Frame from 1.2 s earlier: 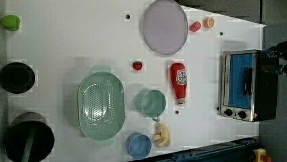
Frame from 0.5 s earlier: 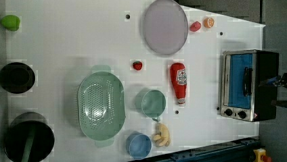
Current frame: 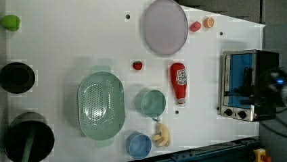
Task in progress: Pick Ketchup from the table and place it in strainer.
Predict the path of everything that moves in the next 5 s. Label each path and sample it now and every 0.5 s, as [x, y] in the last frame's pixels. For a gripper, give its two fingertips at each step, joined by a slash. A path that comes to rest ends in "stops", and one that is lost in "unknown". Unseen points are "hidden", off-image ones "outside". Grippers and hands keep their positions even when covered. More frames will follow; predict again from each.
red ketchup bottle: [178, 81] [178, 81] [178, 81] [178, 81] [178, 81] [187, 79] [210, 74] [210, 76] [164, 89] [113, 103] [97, 106]
black two-finger gripper: [224, 94]/[240, 102] [207, 91]/[223, 96] [190, 91]/[206, 92] [176, 93]/[191, 92] [174, 90]/[187, 90] [183, 88]/[195, 88] [205, 84]/[218, 84] [204, 86]/[219, 88] [158, 101]/[174, 103] [105, 117]/[122, 118] [95, 122]/[110, 121]

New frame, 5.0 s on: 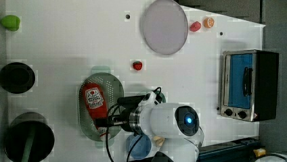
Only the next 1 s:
black two-finger gripper: [95, 122]/[109, 121] [116, 95]/[135, 100] [188, 50]/[208, 63]

